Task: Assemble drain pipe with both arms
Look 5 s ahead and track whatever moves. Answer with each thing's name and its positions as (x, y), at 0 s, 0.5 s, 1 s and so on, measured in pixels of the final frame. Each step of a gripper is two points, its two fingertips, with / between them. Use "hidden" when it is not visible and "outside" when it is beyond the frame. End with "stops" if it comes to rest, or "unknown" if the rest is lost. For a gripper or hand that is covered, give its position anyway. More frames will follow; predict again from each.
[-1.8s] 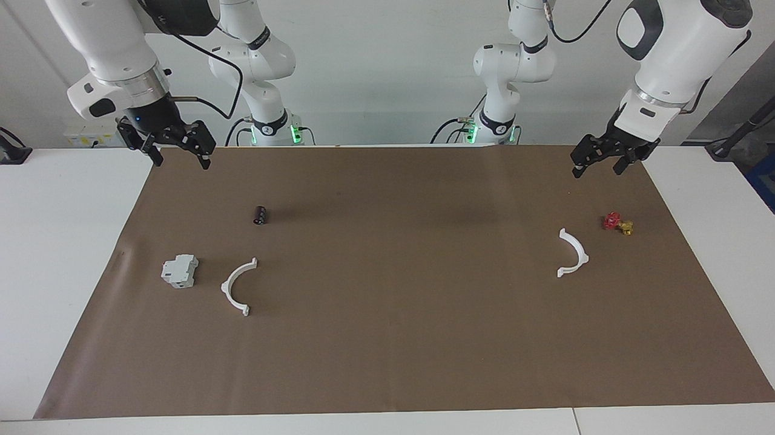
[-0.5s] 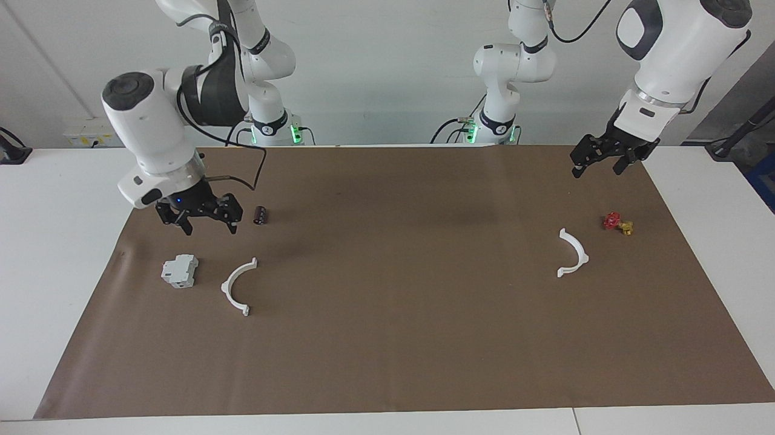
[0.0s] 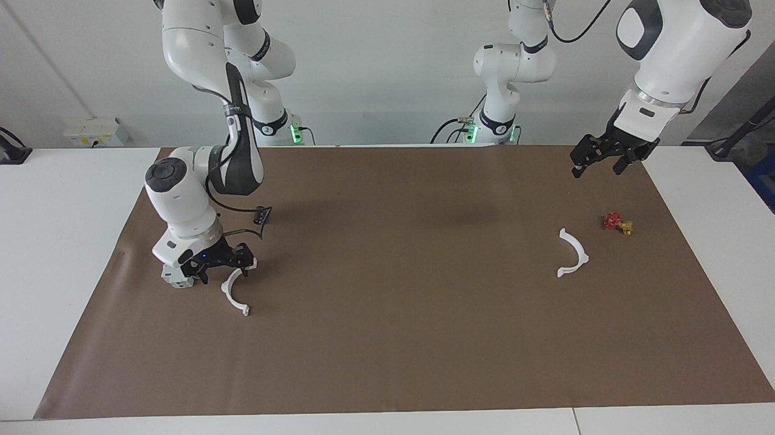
white half-ring pipe clamp: (239, 286) (239, 286) (239, 284) (244, 278) (301, 267) (361, 255) (381, 251) stops
robot's left gripper: (579, 174)/(617, 171) (579, 174)/(617, 171) (579, 174)/(617, 171) (579, 174)/(617, 171) (579, 174)/(617, 171) (579, 174)/(617, 171) (579, 174)/(617, 171) (579, 174)/(617, 171) (579, 174)/(617, 171) (579, 174)/(617, 171) (579, 192)/(618, 190)
robot's right gripper: (207, 281)/(244, 274) (212, 291)/(245, 283) (220, 291)/(233, 288) (225, 287)/(233, 285) (281, 275)/(290, 274) (351, 256)/(358, 256) (365, 254)/(373, 254) (370, 253)/(377, 252) (366, 253)/(377, 252) (357, 251)/(390, 247) (309, 253)/(346, 253)

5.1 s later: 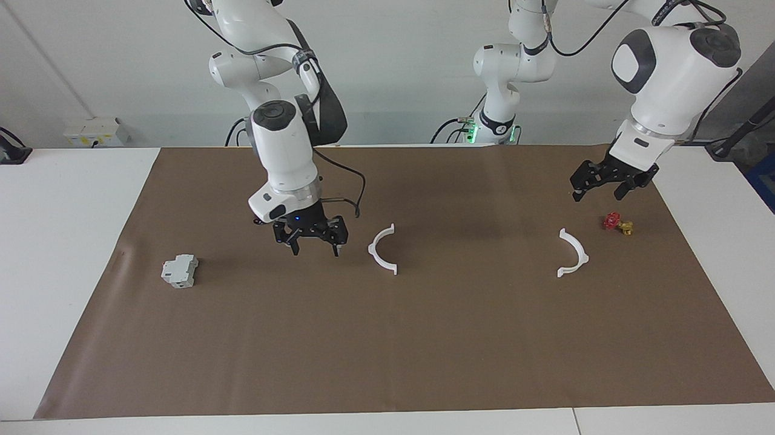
robot's left gripper: (579, 198)/(618, 196) (576, 225)/(614, 225) (577, 238)/(614, 238) (578, 246)/(613, 247) (570, 253)/(604, 254) (564, 254)/(597, 255) (564, 255)/(597, 255) (565, 256)/(596, 255) (564, 258)/(596, 257) (566, 260)/(595, 258) (571, 262)/(587, 262)
robot's right gripper: (299, 253)/(337, 253) (226, 235)/(265, 239) (169, 186)/(210, 191) (162, 167)/(204, 171) (159, 169)/(201, 173) (152, 168)/(195, 174) stops

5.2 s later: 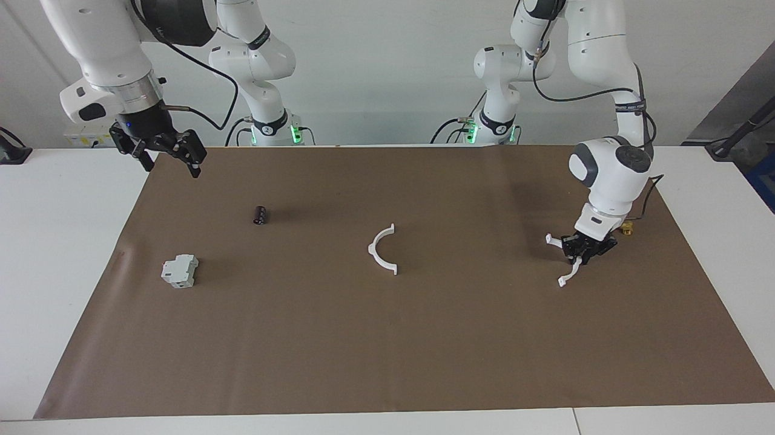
white half-ring pipe clamp: (566, 259) (564, 260) (554, 260) (520, 254) (481, 249) (456, 251) (439, 255) (432, 256) (426, 256) (420, 254) (418, 253)
robot's left gripper: (573, 263)/(585, 262) (576, 263)/(583, 262) (572, 261)/(579, 260) (529, 255)/(535, 254) (491, 248)/(498, 246) (469, 249)/(477, 248) (445, 258)/(452, 258) (439, 258)/(447, 258) (431, 257)/(438, 256) (427, 255)/(434, 255) (423, 254)/(430, 254)

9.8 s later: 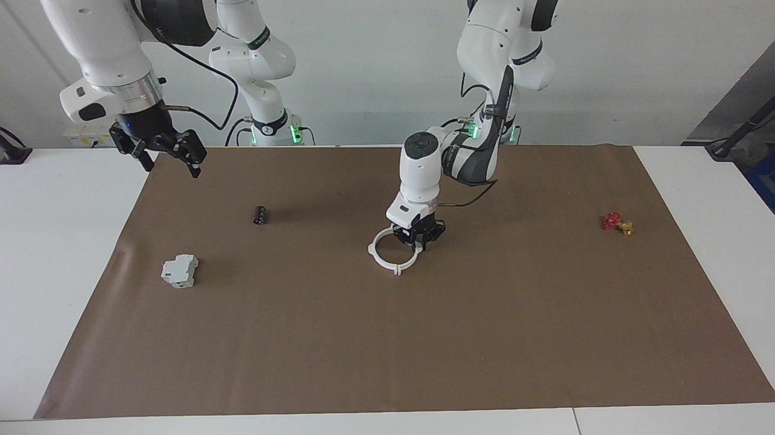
robot's left gripper: (413, 250)/(423, 249) (409, 250)/(427, 249) (405, 251)/(437, 247) (424, 242)/(459, 237) (488, 247)/(525, 245) (565, 248)/(605, 249) (590, 235)/(630, 235) (603, 212)/(644, 210) (598, 196)/(638, 192) (595, 169)/(634, 165) (589, 162)/(628, 158)

